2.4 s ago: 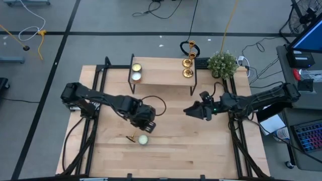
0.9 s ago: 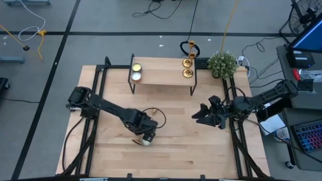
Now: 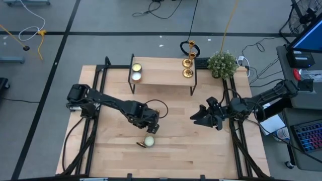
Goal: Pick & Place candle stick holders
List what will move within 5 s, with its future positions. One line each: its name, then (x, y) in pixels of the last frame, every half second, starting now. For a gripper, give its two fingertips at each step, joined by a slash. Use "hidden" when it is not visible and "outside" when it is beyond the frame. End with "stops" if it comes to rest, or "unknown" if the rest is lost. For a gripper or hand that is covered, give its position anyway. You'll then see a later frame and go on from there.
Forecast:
gold candlestick holder: (149, 129) (149, 129) (149, 129) (148, 120) (162, 108) (178, 103) (185, 107) (194, 111) stops
robot's left gripper: (144, 128)/(151, 132) (143, 131)/(151, 135) (147, 133)/(148, 133) (145, 128)/(146, 128) (165, 105)/(165, 105) (184, 112)/(184, 112) (186, 115)/(186, 115) (196, 119)/(196, 120) (197, 118)/(197, 118) (197, 117)/(197, 117) (195, 120)/(196, 121)
robot's right gripper: (194, 122)/(191, 118) (194, 122)/(190, 119) (194, 122)/(190, 118) (194, 122)/(191, 118) (192, 119)/(189, 116) (194, 114)/(190, 110) (193, 114)/(190, 110) (193, 112)/(189, 108) (193, 112)/(190, 108) (192, 113)/(192, 113) (192, 112)/(191, 112)

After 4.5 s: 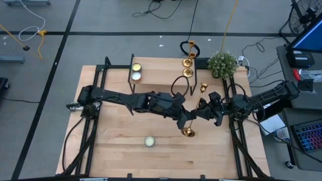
gold candlestick holder: (195, 110) (195, 110) (197, 106) (194, 99) (188, 78) (191, 75) (192, 72) stops
robot's left gripper: (197, 117)/(197, 117) (195, 120)/(196, 121) (186, 124)/(186, 126) (157, 108)/(157, 111) (136, 97)/(138, 99) (135, 96)/(137, 98) (136, 92)/(138, 94) stops
robot's right gripper: (192, 113)/(192, 113) (192, 112)/(191, 112) (192, 107)/(192, 107) (191, 100)/(191, 100) (185, 79)/(185, 79) (179, 79)/(180, 79) (191, 72)/(192, 72) (189, 73)/(190, 73) stops

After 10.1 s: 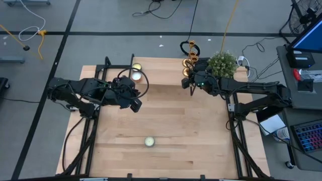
robot's right gripper: (187, 71)/(189, 70) (187, 71)/(189, 70) (184, 73)/(189, 70) (187, 76)/(194, 73) (190, 87)/(196, 83) (193, 114)/(194, 108) (189, 104)/(189, 104) (187, 92)/(187, 92) (188, 86)/(188, 86) stops

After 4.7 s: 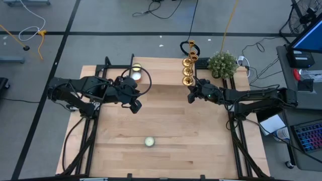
robot's left gripper: (141, 92)/(142, 94) (141, 91)/(142, 93) (141, 87)/(143, 89) (134, 126)/(134, 129) (151, 144)/(155, 152) (145, 139)/(155, 145) (146, 136)/(157, 142) (144, 139)/(155, 144) (143, 140)/(154, 145) (147, 142)/(158, 147) (149, 141)/(158, 145)
robot's right gripper: (188, 86)/(188, 86) (185, 90)/(185, 90) (177, 89)/(177, 89) (178, 101)/(178, 101) (192, 118)/(192, 118) (200, 123)/(200, 123) (198, 125)/(198, 125) stops

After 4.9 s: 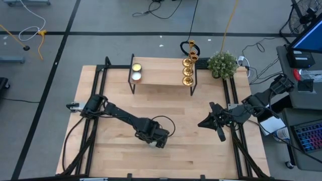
pale green candle: (153, 142) (155, 138) (157, 125) (154, 91) (141, 58) (138, 56) (138, 56) (138, 56) (139, 58) stops
robot's left gripper: (149, 140)/(159, 145) (148, 142)/(156, 146) (154, 128)/(163, 133) (153, 89)/(162, 93) (139, 59)/(147, 60) (134, 54)/(142, 57) (135, 56)/(143, 59) (135, 55)/(143, 60) (139, 59)/(145, 64) stops
robot's right gripper: (198, 125)/(198, 125) (198, 124)/(198, 124) (198, 124)/(198, 124) (198, 124)/(198, 124) (194, 112)/(194, 112) (191, 103)/(191, 103) (188, 103)/(188, 103) stops

